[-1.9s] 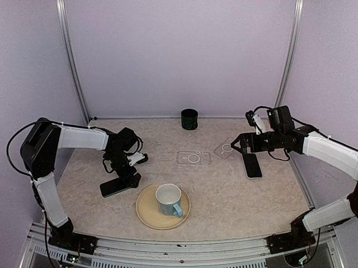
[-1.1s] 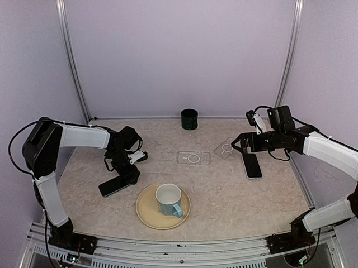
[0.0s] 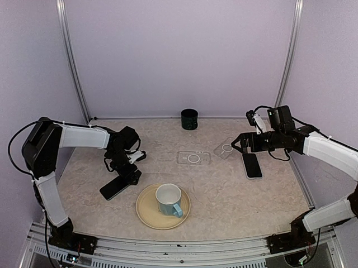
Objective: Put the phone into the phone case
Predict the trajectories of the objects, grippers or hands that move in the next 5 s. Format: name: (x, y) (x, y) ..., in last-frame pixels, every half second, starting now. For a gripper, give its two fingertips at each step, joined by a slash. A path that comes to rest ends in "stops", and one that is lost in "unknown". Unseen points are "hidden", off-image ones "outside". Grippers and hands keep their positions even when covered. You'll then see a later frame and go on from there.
black phone: (116, 186) (118, 186) (121, 182) (121, 182) (121, 182) (121, 182) (122, 183) (123, 181) (129, 173) (146, 160) (168, 156)
robot's left gripper: (123, 173)/(136, 184) (124, 174)/(135, 183) (134, 163)/(142, 170) (135, 160)/(150, 171) (122, 171)/(139, 181) (117, 175)/(135, 183) (119, 176)/(135, 183) (120, 176)/(133, 182) (127, 165)/(140, 172) (144, 152)/(155, 161) (168, 146)/(178, 158)
robot's right gripper: (232, 145)/(249, 143) (232, 144)/(249, 143) (232, 144)/(249, 143) (232, 144)/(249, 143) (232, 144)/(249, 143) (233, 142)/(250, 141) (234, 142)/(251, 140) (234, 142)/(251, 140) (229, 145)/(245, 143) (215, 148)/(230, 146) (201, 146)/(215, 146)

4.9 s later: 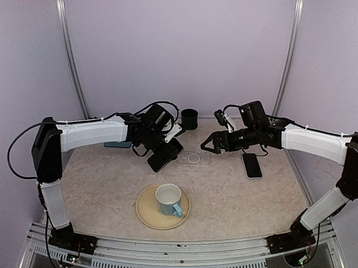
black phone: (165, 155) (182, 158) (184, 157) (188, 158) (189, 159) (193, 153) (200, 143) (206, 133) (207, 128) stops
robot's left gripper: (165, 146)/(175, 158) (181, 147)/(191, 160) (185, 145)/(195, 159) (186, 145)/(196, 159) (190, 148)/(199, 163) (189, 141)/(203, 161) (178, 127)/(195, 141) (182, 126)/(195, 130) (191, 122)/(198, 120) (198, 125)/(201, 122) (199, 126)/(200, 125)
robot's right gripper: (201, 147)/(216, 146) (196, 145)/(208, 147) (193, 145)/(202, 148) (193, 148)/(199, 151) (195, 147)/(196, 148) (196, 147)/(196, 148) (210, 134)/(210, 134) (218, 122)/(218, 122) (219, 118)/(220, 118) stops

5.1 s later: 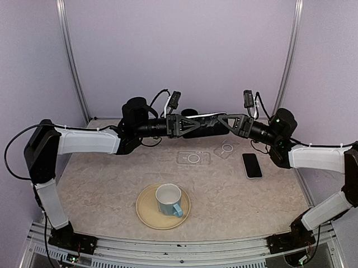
black phone: (205, 126) (197, 125) (188, 124) (184, 129) (184, 137) (185, 143) (186, 147) (186, 149) (187, 150) (188, 151) (188, 153)
robot's left gripper: (199, 126)/(200, 125) (198, 127)/(198, 126) (183, 127)/(184, 127) (181, 130)/(182, 130) (182, 138)/(182, 137) (181, 140)/(182, 139) (182, 146)/(182, 145) (183, 147)/(183, 146) (183, 148)/(183, 148) (184, 149)/(185, 148) (184, 152)/(185, 151)
robot's right gripper: (219, 117)/(219, 117) (218, 119)/(219, 119) (217, 121)/(222, 124) (213, 134)/(223, 138) (211, 143)/(222, 146) (206, 147)/(217, 149) (199, 151)/(211, 153) (199, 155)/(212, 156) (197, 154)/(210, 156) (195, 155)/(208, 157) (195, 156)/(208, 158)

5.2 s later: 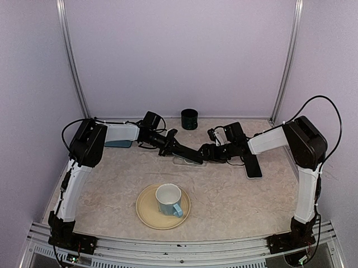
robot's right gripper: (195, 156)/(208, 159) (193, 157)/(206, 159) (192, 156)/(205, 158) (191, 156)/(204, 158) (190, 158)/(204, 160) (189, 161)/(204, 162) (189, 161)/(203, 162) (189, 161)/(203, 163) (192, 156)/(204, 159) (196, 153)/(209, 156) (194, 158)/(207, 161)

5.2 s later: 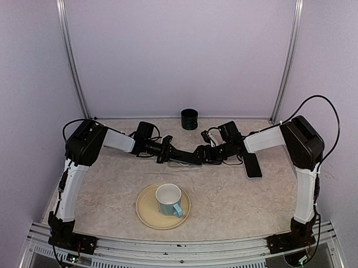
black phone: (185, 157) (185, 158) (185, 158) (187, 154) (188, 151) (189, 148) (190, 146) (191, 144) (191, 143) (193, 144) (195, 145)
clear phone case: (185, 161) (185, 161) (185, 161) (186, 159) (188, 156) (189, 152) (190, 149) (191, 147) (191, 145) (193, 146) (195, 146)
robot's left gripper: (181, 158)/(182, 157) (181, 158)/(181, 157) (180, 158)/(181, 157) (183, 154)/(183, 153) (185, 151)/(185, 150) (186, 149)/(186, 148) (187, 147)/(187, 146) (185, 147)/(187, 143) (179, 139)/(181, 133) (171, 132)/(177, 123) (163, 129)/(172, 119)
robot's right gripper: (190, 159)/(202, 161) (189, 159)/(202, 161) (197, 156)/(209, 160) (195, 153)/(205, 159) (194, 149)/(199, 156) (195, 151)/(198, 155) (197, 150)/(198, 152) (197, 149)/(197, 151) (197, 146)/(197, 147) (199, 147)/(199, 148) (202, 149)/(202, 149)

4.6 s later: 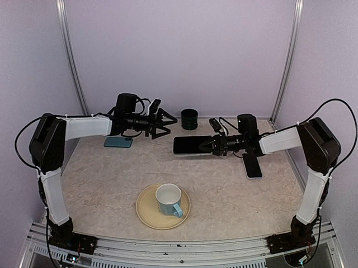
black phone: (193, 145) (195, 144) (196, 146) (196, 150) (196, 149) (197, 149) (197, 149) (198, 149) (198, 148) (199, 146) (200, 141)
clear phone case: (193, 146) (195, 146) (196, 147) (196, 150) (196, 149) (197, 149) (197, 149) (198, 149) (198, 149) (199, 147) (200, 142)
robot's left gripper: (170, 132)/(176, 121) (161, 130)/(171, 120) (170, 133)/(178, 126) (180, 139)/(184, 135) (184, 142)/(185, 140) (184, 142)/(185, 141) (184, 142)/(185, 141) (185, 141)/(186, 141) (183, 141)/(185, 140) (178, 142)/(181, 138) (179, 145)/(182, 141)
robot's right gripper: (199, 148)/(200, 149) (202, 149)/(202, 149) (205, 149)/(205, 148) (204, 152)/(204, 152) (205, 152)/(204, 151) (205, 152)/(205, 151) (205, 152)/(205, 151) (205, 149)/(205, 149) (205, 149)/(205, 148) (207, 146)/(206, 146) (208, 142)/(207, 142)

